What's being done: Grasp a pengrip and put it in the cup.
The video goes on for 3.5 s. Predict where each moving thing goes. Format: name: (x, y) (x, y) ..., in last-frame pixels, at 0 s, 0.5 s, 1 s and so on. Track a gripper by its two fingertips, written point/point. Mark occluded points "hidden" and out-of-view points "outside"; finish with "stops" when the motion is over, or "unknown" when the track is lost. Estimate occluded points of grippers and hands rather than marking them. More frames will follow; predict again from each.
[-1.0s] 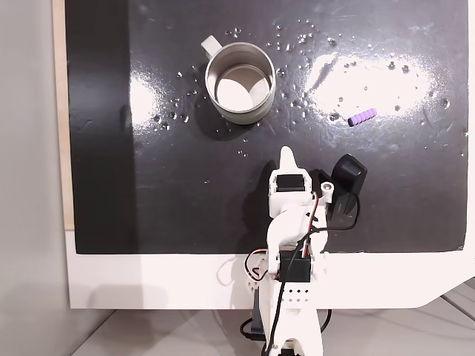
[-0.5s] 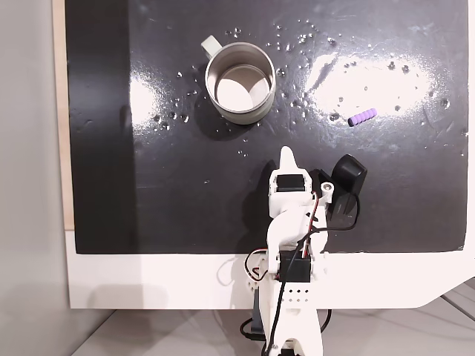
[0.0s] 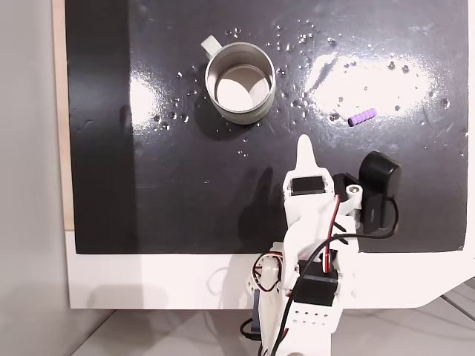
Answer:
purple pen grip: (362, 117) (362, 117) (362, 117) (363, 117) (363, 117) (374, 121) (384, 125) hidden
gripper: (310, 165)/(310, 148) (361, 166)/(361, 126) (372, 150)/(371, 112) (365, 142)/(362, 110) (360, 144)/(357, 118) (363, 144)/(363, 144) (376, 121)/(376, 121) (317, 81)/(317, 81)

